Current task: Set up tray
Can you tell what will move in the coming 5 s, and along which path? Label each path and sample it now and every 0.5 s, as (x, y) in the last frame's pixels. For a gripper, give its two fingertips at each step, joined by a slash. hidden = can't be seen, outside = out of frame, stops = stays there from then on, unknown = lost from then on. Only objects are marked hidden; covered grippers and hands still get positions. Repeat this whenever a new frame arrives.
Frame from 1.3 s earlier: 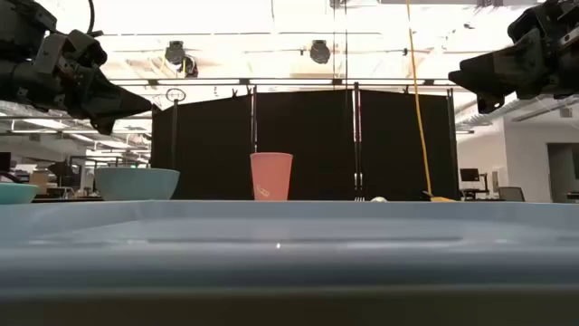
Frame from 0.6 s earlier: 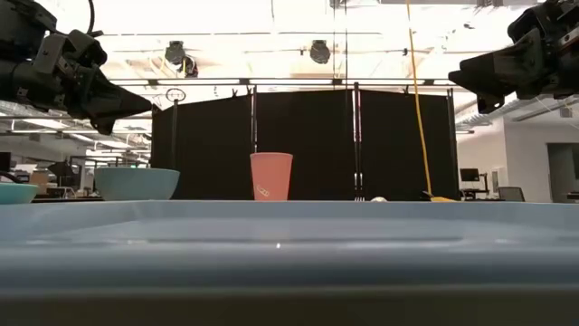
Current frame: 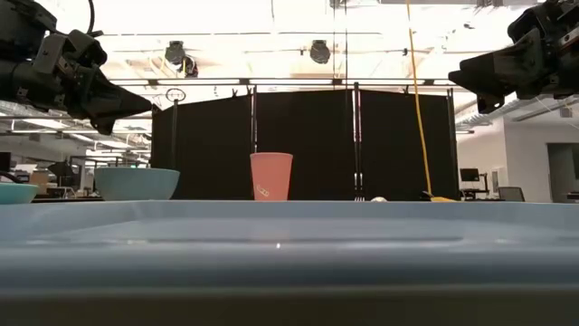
pink cup: (271, 178) (271, 178) (271, 178) (271, 178) (271, 178) (271, 178) (271, 178) (271, 178) (271, 178) (269, 177) (248, 136)
robot's left gripper: (158, 106)/(157, 104) (158, 106)/(157, 104) (158, 106)/(157, 104) (158, 106)/(157, 104) (158, 101)/(158, 100) (159, 82)/(158, 81) (185, 101)/(186, 99) (240, 125)/(244, 121) (247, 153)/(259, 146) (251, 162)/(259, 158) (261, 128)/(261, 128)
robot's right gripper: (462, 72)/(452, 80) (462, 72)/(452, 80) (462, 72)/(452, 80) (462, 72)/(452, 80) (462, 70)/(452, 77) (462, 63)/(452, 68) (462, 36)/(453, 44) (454, 48)/(447, 54) stops

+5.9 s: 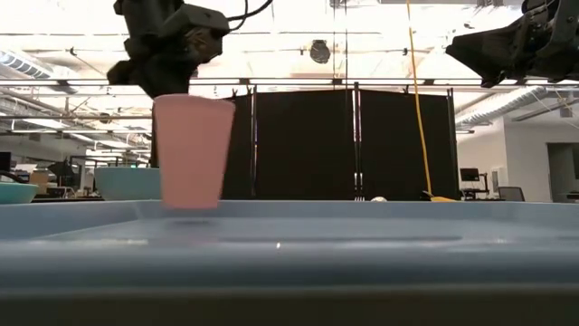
pink cup: (193, 150) (185, 164) (186, 164) (186, 165) (186, 165) (186, 165) (206, 165) (236, 165) stops
teal plate: (9, 194) (9, 194) (9, 194) (9, 194) (9, 194) (9, 194) (14, 195) (21, 175) (38, 121) (89, 62) (246, 95)
blue-gray tray: (294, 244) (294, 244) (294, 244) (294, 244) (294, 244) (294, 244) (307, 247) (326, 250) stops
robot's left gripper: (194, 129)/(194, 129) (189, 143)/(191, 142) (176, 137)/(191, 129) (91, 110)/(86, 100) (63, 138)/(54, 138) (12, 200)/outside outside outside (36, 122)/(35, 122) (191, 66)/(191, 65) (297, 109)/(297, 109)

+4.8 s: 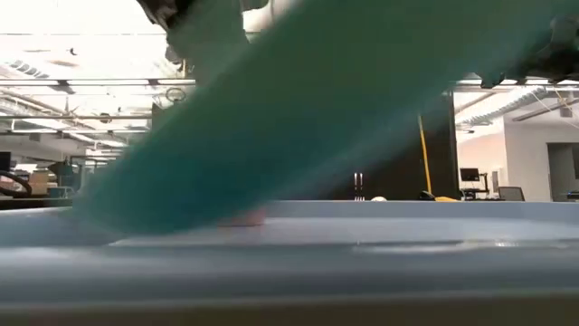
teal plate: (303, 95) (221, 95) (240, 106) (275, 134) (286, 173) (285, 183) stops
blue-gray tray: (326, 250) (322, 256) (315, 264) (310, 273) (308, 265) stops
robot's left gripper: (283, 88)/(283, 88) (275, 134)/(275, 133) (233, 162)/(233, 162) (222, 168)/(222, 168) (236, 167)/(236, 163) (270, 113)/(271, 103) (169, 87)/(172, 87) (141, 114)/(147, 114) (143, 163)/(148, 163) (131, 185)/(134, 185) (150, 159)/(150, 159)

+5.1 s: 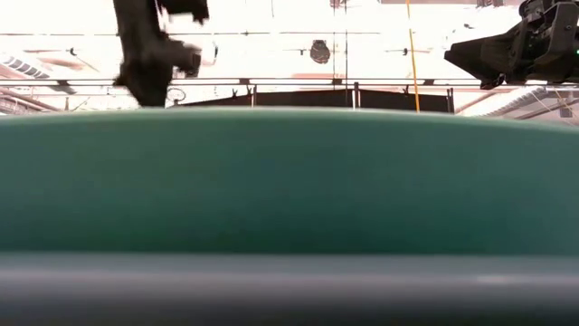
light blue bowl: hidden (186, 27) (174, 32) (186, 45) (199, 59) (187, 83) (218, 85) stops
robot's left gripper: (161, 136)/(161, 135) outside outside outside outside (251, 67)/(254, 54) (318, 20)/outside outside (183, 46)/(194, 42) (197, 74)/(194, 65) (179, 113)/(176, 105)
robot's right gripper: (452, 52)/(446, 56) (452, 51)/(446, 56) (452, 51)/(446, 56) (452, 50)/(446, 56) (452, 50)/(447, 56) (452, 50)/(447, 56) (453, 50)/(447, 56) (453, 46)/(447, 53) (449, 53)/(444, 60) (447, 57)/(443, 63) (444, 63)/(443, 69)

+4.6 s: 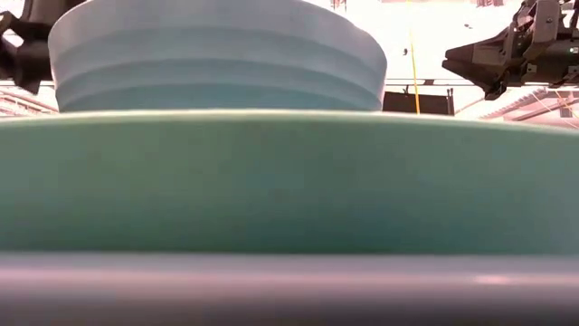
robot's left gripper: (191, 78)/(187, 69) (178, 118)/(175, 110) (164, 113)/(161, 104) stops
robot's right gripper: (446, 56)/(443, 63) (444, 65)/(443, 71) (443, 71)/(442, 76) (455, 105)/(458, 110) (462, 146)/(469, 148) (469, 179)/(477, 180) (473, 193)/(487, 193) (486, 210)/(505, 211) (459, 191)/(471, 198) (472, 198)/(477, 201) (439, 174)/(439, 174)

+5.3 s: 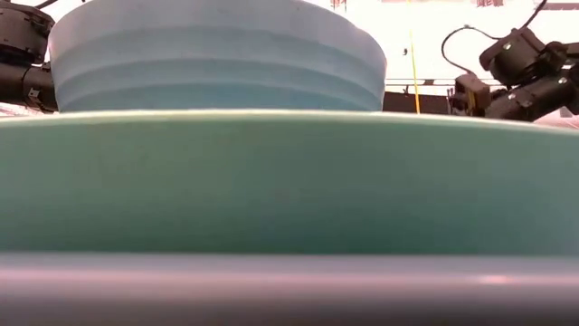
orange napkin: hidden (432, 92) (546, 77) (574, 36) hidden (499, 77) hidden hidden hidden hidden hidden
robot's right gripper: (425, 142)/(425, 142) (431, 52)/(431, 52) outside outside outside outside outside outside (528, 140)/(528, 140) (467, 189)/(467, 189) (469, 195)/(473, 198)

